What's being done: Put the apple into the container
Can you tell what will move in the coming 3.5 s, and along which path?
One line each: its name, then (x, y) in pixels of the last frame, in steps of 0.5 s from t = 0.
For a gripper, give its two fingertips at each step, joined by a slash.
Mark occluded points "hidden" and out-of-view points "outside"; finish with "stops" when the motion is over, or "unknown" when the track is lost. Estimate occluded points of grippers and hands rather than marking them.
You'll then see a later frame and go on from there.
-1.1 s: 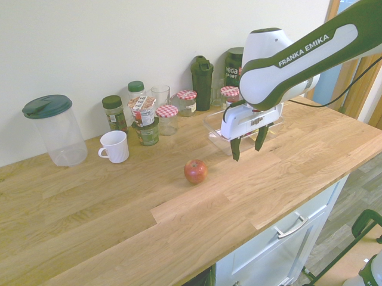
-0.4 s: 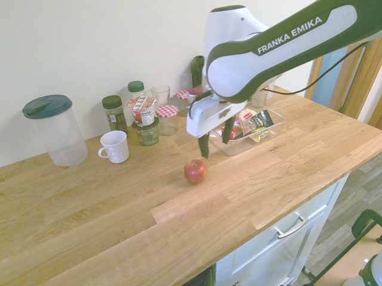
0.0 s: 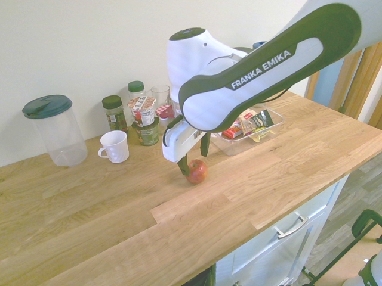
red apple: (195, 172) (195, 171) (196, 171) (209, 137) (218, 120) (221, 127) (224, 134) (226, 138)
robot gripper: (186, 175)/(204, 156) (188, 184)/(203, 165) (189, 183)/(202, 164) (201, 147)/(217, 134) (209, 127)/(227, 117) (211, 131)/(229, 122) (213, 135)/(231, 127) (214, 136)/(233, 129)

